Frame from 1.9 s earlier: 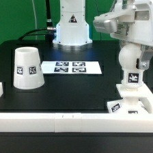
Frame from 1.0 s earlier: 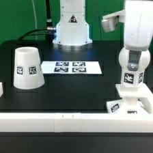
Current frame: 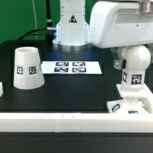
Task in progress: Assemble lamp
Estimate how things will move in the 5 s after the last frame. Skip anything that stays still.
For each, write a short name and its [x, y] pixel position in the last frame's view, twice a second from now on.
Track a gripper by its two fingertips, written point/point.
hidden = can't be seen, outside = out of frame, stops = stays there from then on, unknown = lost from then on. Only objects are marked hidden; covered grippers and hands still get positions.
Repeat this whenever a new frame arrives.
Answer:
gripper: [123, 68]/[145, 64] [120, 66]/[149, 66] [119, 65]/[148, 69] [122, 64]/[147, 70] [120, 64]/[151, 70] [121, 65]/outside [123, 69]/outside [126, 70]/[149, 63] [135, 71]/[143, 62] [145, 73]/[137, 63] [147, 73]/[131, 63]

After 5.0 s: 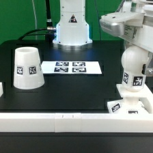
white lamp bulb: [136, 67] [135, 67] [134, 67] [134, 67] [136, 67] [134, 67] [132, 68] [133, 68] [134, 68] stops
gripper: [147, 73]/[131, 63] [144, 73]/[131, 64] [138, 73]/[132, 64] [129, 71]/[140, 64] [127, 71]/[147, 66] [123, 69]/[149, 68] [118, 69]/[147, 69] [121, 68]/[148, 71] [124, 68]/[146, 73] [133, 67]/[143, 74] [129, 65]/[147, 73]

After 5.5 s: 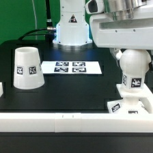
gripper: [125, 67]/outside [116, 69]/[151, 68] [121, 69]/outside [123, 71]/[152, 63] [131, 74]/[142, 64] [137, 76]/[134, 65] [141, 76]/[129, 66] [139, 75]/[130, 67] [132, 74]/[136, 67] [124, 73]/[143, 67] [121, 72]/[145, 68]

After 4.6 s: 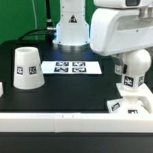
white lamp bulb: [134, 68] [134, 68] [132, 68] [131, 68] [131, 67] [131, 67] [127, 67] [125, 67] stops
white lamp base: [131, 103] [131, 103] [130, 103] [130, 103] [129, 103] [128, 103] [124, 103] [122, 103] stops
gripper: [124, 72]/[144, 68] [120, 71]/[146, 69] [117, 69]/[146, 70] [118, 68]/[146, 72] [122, 66]/[145, 72] [123, 60]/outside [109, 56]/[142, 58] [109, 57]/[143, 58] [69, 49]/[99, 47] [53, 48]/[82, 46] [39, 45]/[66, 42]

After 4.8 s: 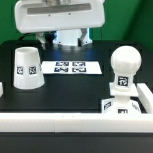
white lamp shade: [28, 69] [28, 69] [28, 69] [29, 69] [31, 68] [35, 67] [56, 56] [83, 33] [98, 20] [114, 26] [130, 31]
gripper: [47, 48]/[75, 45] [32, 43]/[58, 41] [28, 50]/[54, 48] [31, 54]/[56, 52] [38, 55]/[48, 54] [42, 53]/[44, 53] [70, 42]/[72, 42] [100, 13]/[102, 13] outside outside [149, 2]/[151, 2]

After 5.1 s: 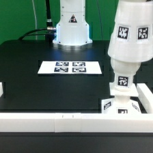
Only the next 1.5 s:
white lamp shade: [134, 32] [128, 49] [124, 59] [124, 72]
gripper: [151, 9]/outside [144, 31]/[147, 30] [140, 39]/[143, 39] [128, 40]/[151, 37]

